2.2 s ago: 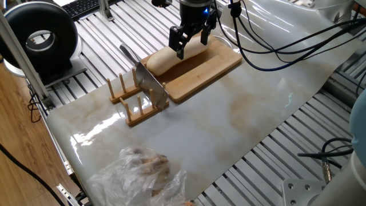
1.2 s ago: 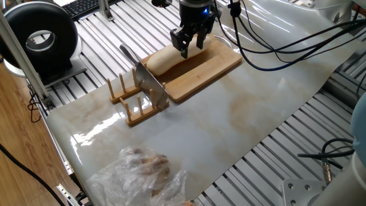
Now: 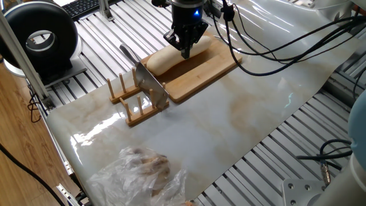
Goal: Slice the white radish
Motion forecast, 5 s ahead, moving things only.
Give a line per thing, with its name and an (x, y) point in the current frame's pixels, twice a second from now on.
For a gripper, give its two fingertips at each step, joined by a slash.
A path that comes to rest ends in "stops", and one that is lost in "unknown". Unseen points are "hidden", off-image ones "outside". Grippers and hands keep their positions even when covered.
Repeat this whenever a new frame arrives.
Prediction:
gripper: (186, 57)/(187, 57) (183, 58)/(183, 58) (180, 62)/(180, 62) (178, 61)/(178, 61) (176, 62)/(176, 62) (181, 65)/(181, 65) (182, 66)/(182, 66) (175, 62)/(175, 62) (162, 56)/(162, 55) (155, 57)/(155, 57) (153, 61)/(154, 61)

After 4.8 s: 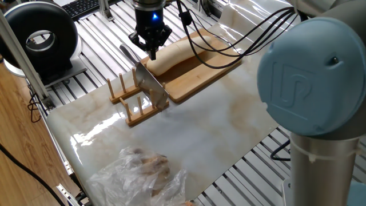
gripper: (154, 59)/(154, 59) (150, 63)/(158, 61) (143, 62)/(153, 59) (141, 66)/(151, 63) (143, 70)/(152, 67) (144, 73)/(152, 71) (143, 76)/(151, 74) (143, 78)/(150, 75) (144, 78)/(151, 76) (145, 77)/(151, 76) (147, 76)/(151, 75)

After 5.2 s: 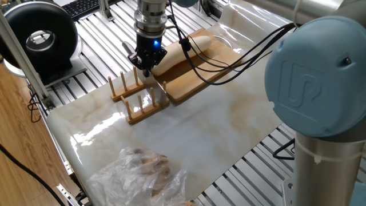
steel cleaver: (148, 77) (148, 71) (148, 64) (154, 51) (160, 36) (163, 33) (166, 35) (168, 32) (171, 25) (175, 26) (176, 30)
gripper: (147, 75)/(150, 75) (146, 74)/(146, 73) (146, 64)/(146, 64) (151, 47)/(152, 47) (160, 32)/(161, 32) (162, 30)/(162, 29) (164, 34)/(164, 33) (166, 30)/(166, 30) (171, 21)/(172, 20) (174, 22)/(174, 22) (173, 27)/(173, 27)

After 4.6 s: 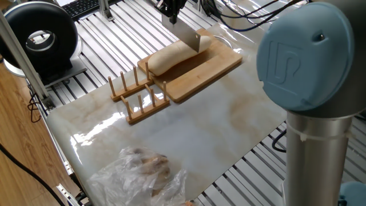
steel cleaver: (176, 27) (176, 30) (178, 31) (179, 31) (177, 31) (174, 32) (174, 33) stops
gripper: (174, 23)/(174, 22) (173, 27)/(173, 27) (175, 29)/(176, 29) (178, 29)/(179, 28) (177, 28)/(177, 28) (174, 29)/(174, 29) (173, 31)/(173, 30) (174, 31)/(174, 31) (177, 31)/(178, 31) stops

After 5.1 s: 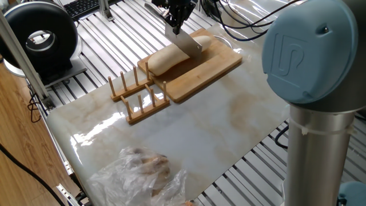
steel cleaver: (177, 34) (177, 35) (176, 36) (176, 36) (175, 36) (175, 38) (175, 39) stops

